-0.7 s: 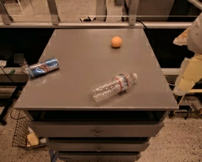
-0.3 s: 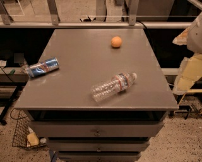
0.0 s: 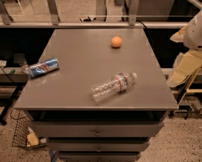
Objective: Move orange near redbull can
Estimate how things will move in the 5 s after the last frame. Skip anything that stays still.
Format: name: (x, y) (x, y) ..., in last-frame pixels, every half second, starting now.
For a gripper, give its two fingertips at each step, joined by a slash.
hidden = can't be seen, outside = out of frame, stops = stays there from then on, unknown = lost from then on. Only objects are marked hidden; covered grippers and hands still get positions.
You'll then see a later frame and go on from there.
orange: (116, 42) (116, 42) (116, 42) (116, 42) (116, 42) (116, 42) (116, 42) (116, 42) (114, 42) (112, 41) (107, 37)
robot gripper: (170, 85)/(171, 39) (150, 62)/(159, 29) (136, 42)/(153, 18) (133, 41)/(150, 18) (125, 43)/(142, 22) (116, 47)/(131, 28) (110, 50)/(123, 32) (107, 51)/(118, 35) (107, 49)/(114, 37) (108, 47)/(112, 38) (104, 44)/(108, 34)

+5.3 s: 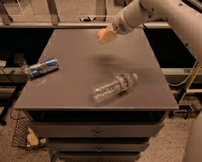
orange: (103, 34) (102, 38) (95, 44) (85, 52) (78, 57) (73, 60) (71, 62) stops
robot gripper: (100, 42)/(104, 30) (100, 46)/(104, 34) (94, 52)/(97, 40) (84, 59)/(86, 47) (78, 64)/(79, 51) (74, 67)/(74, 54) (71, 69)/(71, 56) (71, 69)/(71, 57) (70, 70)/(70, 57) (70, 72)/(70, 56) (71, 77)/(69, 52)

